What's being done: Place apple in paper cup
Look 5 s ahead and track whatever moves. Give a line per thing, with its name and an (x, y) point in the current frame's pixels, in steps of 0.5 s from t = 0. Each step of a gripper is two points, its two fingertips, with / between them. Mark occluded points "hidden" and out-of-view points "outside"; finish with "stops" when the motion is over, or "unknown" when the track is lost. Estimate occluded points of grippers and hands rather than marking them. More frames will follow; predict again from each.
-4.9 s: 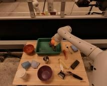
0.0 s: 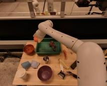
orange-red apple: (36, 39) (35, 39) (35, 39) (34, 39) (33, 41) (32, 45) (29, 54) (24, 62) (20, 69) (19, 70) (18, 71)
robot's right gripper: (37, 39)/(35, 37) (36, 39)/(35, 38) (36, 39)/(34, 37) (35, 39)/(34, 37) (34, 41)/(33, 40) (33, 44)/(33, 44) (30, 53)/(29, 53) (24, 62)/(23, 62) (20, 68)/(19, 68) (17, 72)/(16, 72) (18, 71)/(17, 71)

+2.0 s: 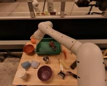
orange-red apple: (33, 41) (32, 45) (29, 54) (24, 62) (20, 69) (19, 70) (18, 71) (17, 71) (16, 71) (16, 71) (15, 71)
robot's right gripper: (34, 41)/(33, 40) (33, 44)/(33, 44) (30, 53)/(29, 53) (24, 62)/(23, 62) (20, 68)/(19, 68) (17, 72)/(16, 72) (18, 71)/(17, 71) (20, 70)/(13, 71) (19, 70)/(14, 71) (18, 70)/(14, 71) (17, 71)/(13, 71)

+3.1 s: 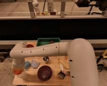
orange-red apple: (18, 71) (17, 71) (16, 71) (16, 71) (15, 71) (14, 71) (14, 71) (13, 71) (12, 71) (12, 71) (11, 71)
robot's right gripper: (19, 71)/(16, 71) (19, 70)/(14, 71) (18, 70)/(14, 71) (18, 70)/(13, 71) (16, 70)/(13, 71) (16, 70)/(12, 71) (15, 70)/(12, 71) (14, 70)/(11, 71) (14, 70)/(10, 71) (13, 71)/(10, 71) (13, 71)/(9, 71)

